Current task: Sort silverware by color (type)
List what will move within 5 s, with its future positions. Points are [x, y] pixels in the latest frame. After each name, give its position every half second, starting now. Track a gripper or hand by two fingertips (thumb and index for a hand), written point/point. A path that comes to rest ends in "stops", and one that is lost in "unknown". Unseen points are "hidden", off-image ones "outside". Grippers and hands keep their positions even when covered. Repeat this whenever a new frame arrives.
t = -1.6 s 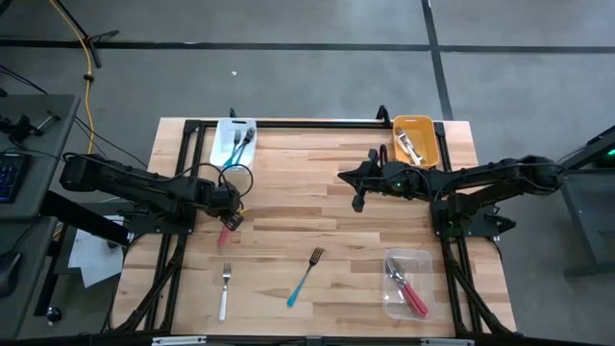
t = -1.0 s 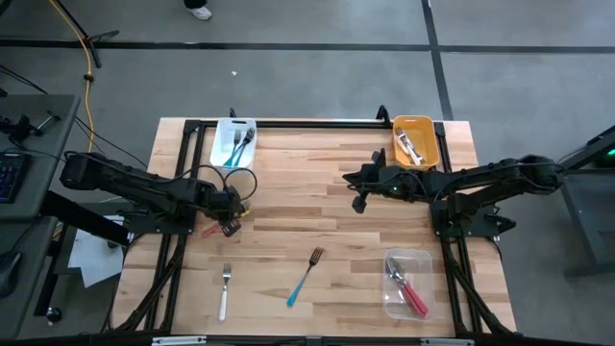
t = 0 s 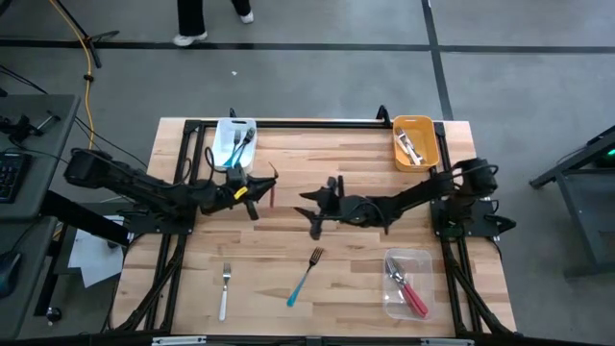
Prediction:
pink-handled fork: [274, 185] [282, 185] [290, 185] [324, 188] hidden hidden hidden hidden [411, 299] stops
robot's left gripper: [275, 181]/[275, 182] [287, 178]/[287, 178] [290, 179]/[290, 179] [288, 175]/[291, 182] [288, 176]/[291, 183] [288, 177]/[291, 183] [288, 177]/[291, 184] [290, 181]/[292, 188] [293, 193]/[294, 200] stops
robot's right gripper: [295, 207]/[299, 196] [282, 188]/[289, 178] [285, 184]/[286, 182] [316, 180]/[317, 179] [379, 234]/[380, 232] [409, 285]/[410, 284] [412, 295]/[415, 293] [410, 293]/[414, 291] [411, 297]/[412, 297] [410, 298]/[410, 298] [408, 293]/[413, 289]

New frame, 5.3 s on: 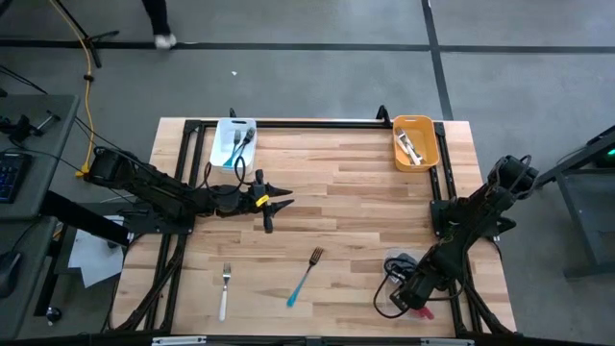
robot's left gripper: [293, 194]/[294, 200] [293, 194]/[294, 201] [293, 194]/[294, 201] [298, 215]/[299, 221] [302, 254]/[302, 262] [303, 256]/[305, 266] [301, 261]/[303, 272] [307, 261]/[309, 272] [307, 259]/[308, 268] [299, 259]/[299, 260] [282, 224]/[282, 224]
robot's right gripper: [407, 297]/[412, 293] [410, 295]/[412, 293] [403, 288]/[407, 284] [384, 258]/[384, 258] [356, 235]/[356, 235] [349, 227]/[349, 227] stops

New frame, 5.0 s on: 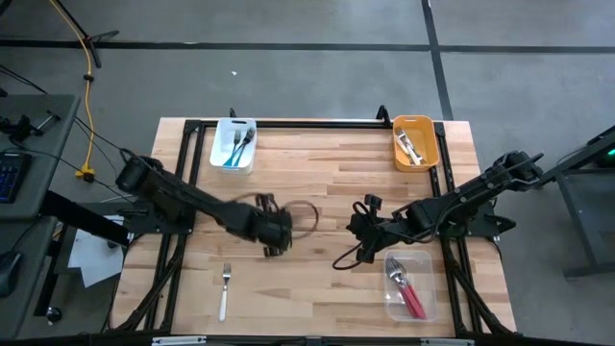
teal-handled fork: hidden [237, 165] [232, 136] [232, 141] [232, 146] [232, 150] stops
robot's left gripper: [282, 224]/[282, 224] [248, 161]/[249, 162] [241, 124]/[241, 124] [242, 132]/[242, 132] [242, 137]/[242, 138] [237, 141]/[239, 143] [230, 167]/[234, 172] [234, 230]/[235, 235] [225, 254]/[225, 265] [224, 258]/[223, 270] [226, 260]/[225, 271]
robot's right gripper: [347, 227]/[347, 227] [346, 226]/[346, 226] [345, 224]/[345, 224] [345, 224]/[345, 224] [345, 224]/[345, 224] [345, 224]/[345, 224] [340, 226]/[340, 226] [336, 231]/[336, 231] stops

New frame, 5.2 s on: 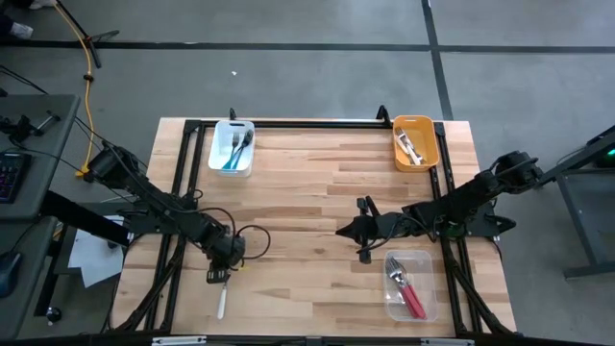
white-handled fork: [225, 289] [221, 291] [224, 281] [251, 257] [281, 237] [298, 224] [307, 210] [321, 195] [356, 174] [391, 153] [411, 144]
robot's left gripper: [226, 261]/[226, 269] [231, 267]/[231, 268] [236, 267]/[236, 267] [260, 244]/[260, 244] [288, 211]/[288, 211] [294, 207]/[294, 207] [296, 204]/[296, 205] [290, 197]/[291, 203] [279, 201]/[280, 205] stops
robot's right gripper: [335, 233]/[335, 233] [335, 233]/[335, 233] [335, 233]/[335, 233] [331, 235]/[331, 234] [308, 233]/[311, 222] [294, 226]/[295, 215] [291, 220]/[291, 218] [316, 189]/[317, 188] [388, 135]/[389, 134] [410, 135]/[411, 134] [410, 139]/[412, 138]

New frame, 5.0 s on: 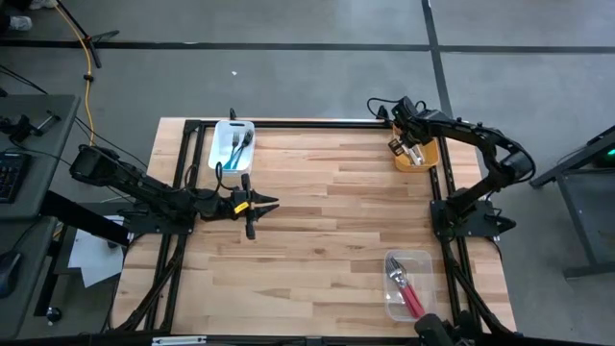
robot's left gripper: [279, 201]/[279, 205] [279, 202]/[280, 205] [280, 195]/[280, 195] [273, 192]/[273, 192] [256, 188]/[256, 188] [244, 183]/[244, 183] [241, 178]/[241, 178] [240, 173]/[240, 173] [240, 173]/[240, 173] [239, 168]/[239, 168] [239, 167]/[239, 167]
robot's right gripper: [410, 139]/[412, 138] [399, 134]/[404, 130] [363, 151]/[363, 150] [366, 174]/[366, 174] [369, 173]/[369, 173] [375, 172]/[375, 172] [382, 172]/[382, 172] [386, 177]/[386, 177] [390, 168]/[390, 168] stops

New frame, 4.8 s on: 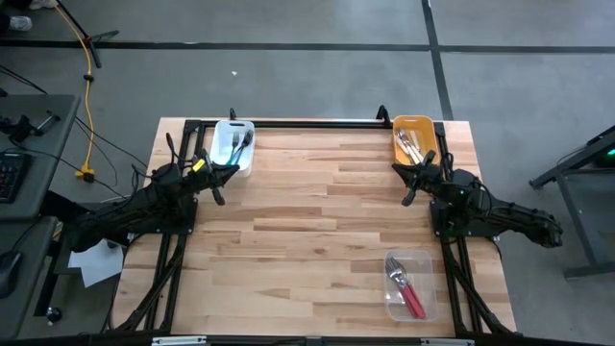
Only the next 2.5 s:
human hand: outside outside [18, 284]/[1, 270] [19, 283]/[4, 267] [20, 282]/[6, 263] [21, 281]/[9, 259]

